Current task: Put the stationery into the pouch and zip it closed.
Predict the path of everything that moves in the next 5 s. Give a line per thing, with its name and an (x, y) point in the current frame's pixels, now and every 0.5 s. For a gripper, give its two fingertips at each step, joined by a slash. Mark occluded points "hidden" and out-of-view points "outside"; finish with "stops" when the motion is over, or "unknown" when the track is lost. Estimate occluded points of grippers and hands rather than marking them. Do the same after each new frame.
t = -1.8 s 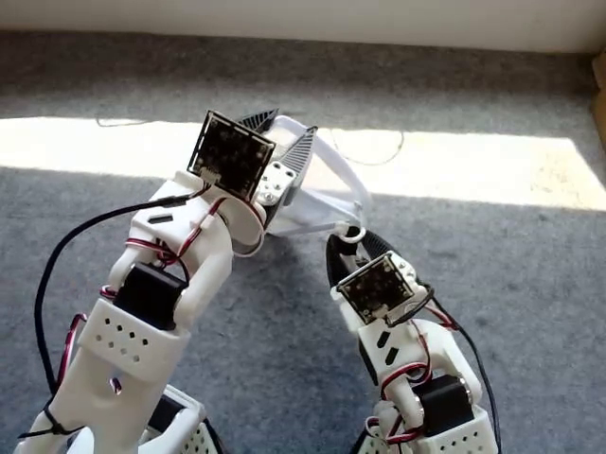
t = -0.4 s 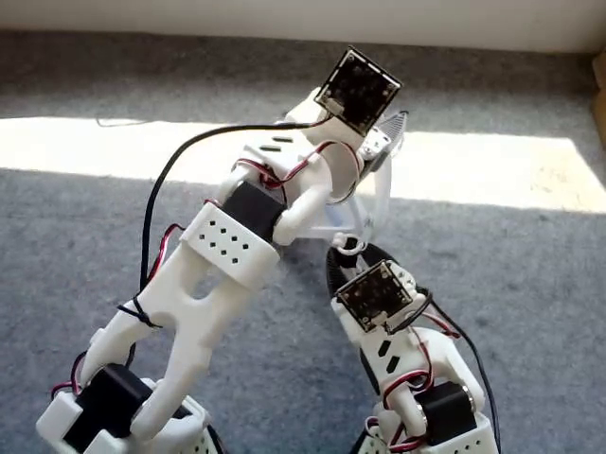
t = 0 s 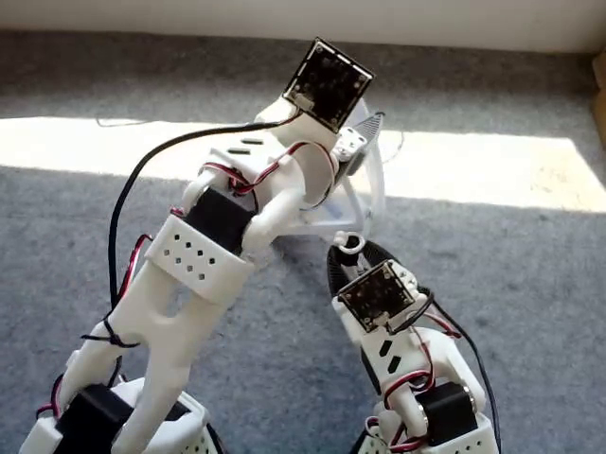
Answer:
translucent mesh zipper pouch: (313, 173) (352, 187) (348, 187) (342, 184) (342, 184) (341, 183) (340, 184) (339, 186) (338, 185) (337, 178) (335, 176)
dark pen with blue cap: (319, 191) (346, 190) (340, 188) (336, 186) (336, 186) (334, 186) (331, 186) (329, 186) (329, 185) stops
pastel pink and blue pen: hidden (345, 163) (339, 163) (331, 157) (331, 157) (330, 156) (328, 157) (327, 159) (326, 159) stops
left gripper: (348, 96)/(384, 113) (345, 100)/(376, 117) (281, 154)/(309, 178) (273, 202)/(301, 231) (289, 201)/(318, 236) (308, 204)/(334, 239) (321, 205)/(343, 240) (326, 206)/(341, 237) (330, 206)/(338, 226) (330, 201)/(335, 212) (331, 198)/(335, 205)
right gripper: (334, 244)/(351, 237) (334, 244)/(352, 237) (337, 237)/(356, 232) (337, 236)/(357, 231) (338, 236)/(358, 231) (343, 234)/(363, 230) (342, 236)/(361, 232) (333, 240)/(352, 235) (335, 233)/(354, 228) (351, 214)/(371, 211) (365, 197)/(386, 193)

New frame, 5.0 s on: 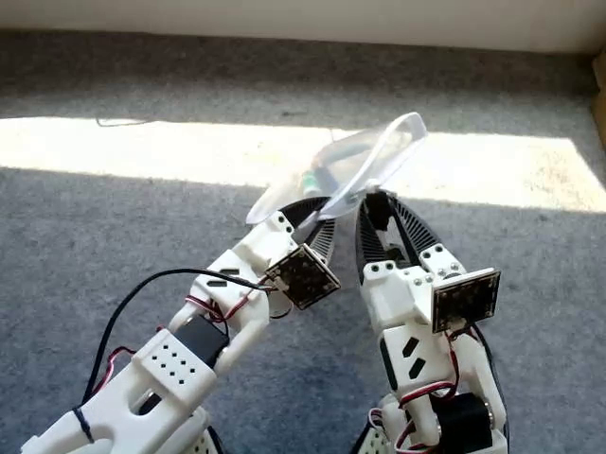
translucent mesh zipper pouch: (335, 176) (324, 178) (320, 178) (320, 184) (320, 190) (318, 193) (316, 194) (314, 196) (312, 195) (311, 195) (308, 194)
green and white glue stick: (310, 184) (300, 193) (297, 194) (294, 198) (291, 202) (289, 204) (286, 206) (284, 207) stops
dark pen with blue cap: (326, 183) (315, 190) (312, 191) (310, 195) (307, 199) hidden hidden hidden hidden hidden hidden
pastel pink and blue pen: (322, 160) (312, 169) (310, 171) (307, 175) (305, 178) (304, 180) (302, 183) (301, 184) stops
left gripper: (331, 198)/(335, 205) (320, 197)/(325, 204) (318, 196)/(323, 203) (316, 196)/(331, 214) (314, 196)/(339, 225) (316, 199)/(339, 224) (320, 204)/(336, 220) (322, 207)/(333, 217) (318, 207)/(329, 217) (314, 206)/(325, 216) (308, 205)/(318, 215)
right gripper: (365, 197)/(386, 193) (375, 180)/(395, 176) (383, 175)/(403, 171) (365, 183)/(384, 179) (346, 191)/(366, 187) (342, 193)/(362, 189) (342, 194)/(362, 189) (343, 193)/(363, 189) (349, 191)/(369, 186) (356, 189)/(376, 184) (398, 181)/(406, 181)

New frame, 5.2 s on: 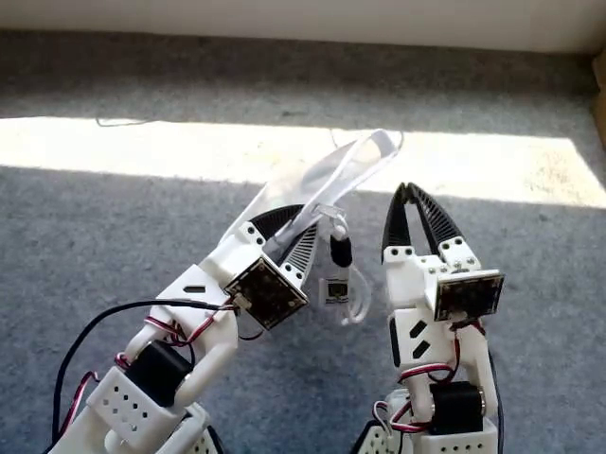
translucent mesh zipper pouch: (308, 194) (306, 191) (306, 191) (306, 191) (306, 191) (307, 193) (306, 197) (303, 202) (301, 206) (301, 208) (294, 201)
pastel pink and blue pen: (297, 183) (296, 182) (296, 182) (296, 182) (297, 182) (297, 182) (297, 186) (295, 190) (294, 194) (294, 195) hidden
left gripper: (308, 205)/(317, 215) (305, 203)/(315, 213) (305, 203)/(315, 213) (305, 203)/(315, 213) (305, 204)/(316, 213) (307, 205)/(317, 214) (306, 210)/(316, 222) (301, 216)/(311, 227) (295, 221)/(305, 231) (295, 221)/(305, 231) (284, 216)/(294, 224)
right gripper: (402, 183)/(410, 183) (347, 242)/(383, 225) (316, 244)/(347, 220) (310, 238)/(337, 220) (318, 223)/(346, 205) (340, 209)/(363, 197) (351, 198)/(376, 185) (385, 180)/(409, 170) (417, 164)/(439, 158) (419, 169)/(440, 163) (429, 189)/(450, 183)

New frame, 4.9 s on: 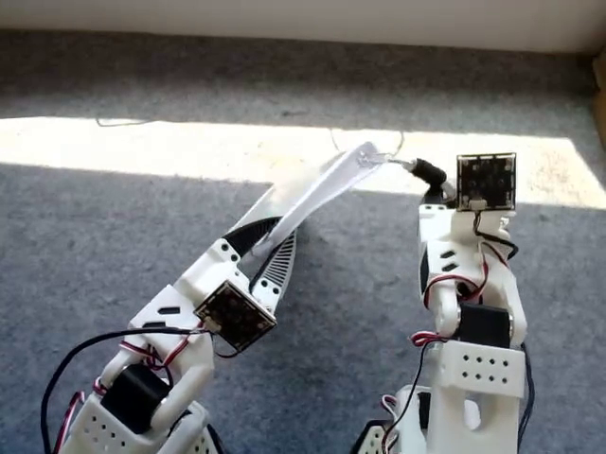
translucent mesh zipper pouch: (294, 201) (294, 201) (276, 192) (251, 183) (220, 175) (204, 177) (216, 208) (230, 221) (233, 221) (244, 236) (254, 251)
green and white glue stick: (272, 213) (272, 213) hidden hidden hidden hidden (197, 223) (204, 229) (206, 230) (222, 242) (237, 254)
dark pen with blue cap: hidden hidden hidden hidden hidden hidden hidden (227, 228) (228, 229) (244, 242) (259, 255)
pastel pink and blue pen: hidden hidden hidden hidden hidden hidden (207, 191) (213, 196) (215, 199) (223, 210) (230, 220)
cream pen: hidden hidden hidden hidden hidden hidden (187, 233) (190, 238) (191, 238) (206, 249) (221, 260)
left gripper: (284, 217)/(294, 224) (283, 215)/(294, 223) (263, 196)/(274, 205) (238, 176)/(250, 185) (215, 168)/(227, 177) (215, 170)/(227, 179) (264, 202)/(274, 213) (281, 224)/(293, 239) (267, 219)/(302, 243) (242, 207)/(289, 229) (206, 195)/(236, 203)
right gripper: (432, 185)/(445, 182) (418, 203)/(470, 189) (412, 211)/(487, 197) (402, 220)/(488, 204) (361, 245)/(439, 212) (337, 259)/(409, 217) (337, 259)/(409, 217) (337, 259)/(409, 217) (337, 259)/(409, 217) (337, 259)/(409, 217) (336, 257)/(389, 223)

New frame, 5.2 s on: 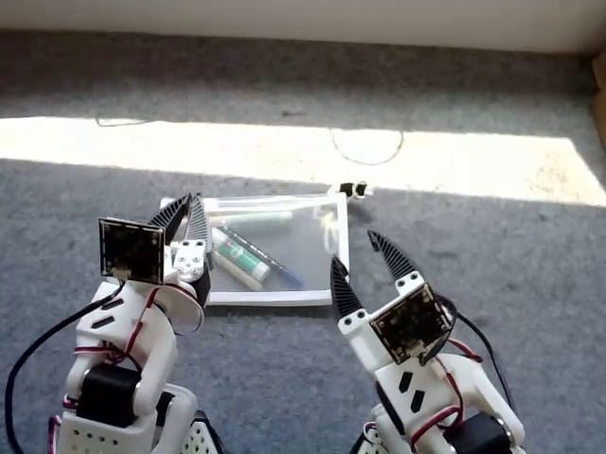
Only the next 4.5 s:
left gripper: (190, 193)/(200, 193) (186, 196)/(191, 196) (180, 190)/(184, 191) (163, 212)/(167, 213) (161, 225)/(166, 225) (164, 257)/(170, 258) (164, 291)/(169, 292) (165, 303)/(170, 304) stops
right gripper: (334, 255)/(368, 230) (341, 233)/(357, 223) (375, 211)/(382, 209) (408, 219)/(413, 219) (411, 247)/(416, 247) (405, 276)/(410, 275) (398, 305)/(402, 304) (395, 319)/(400, 318) stops

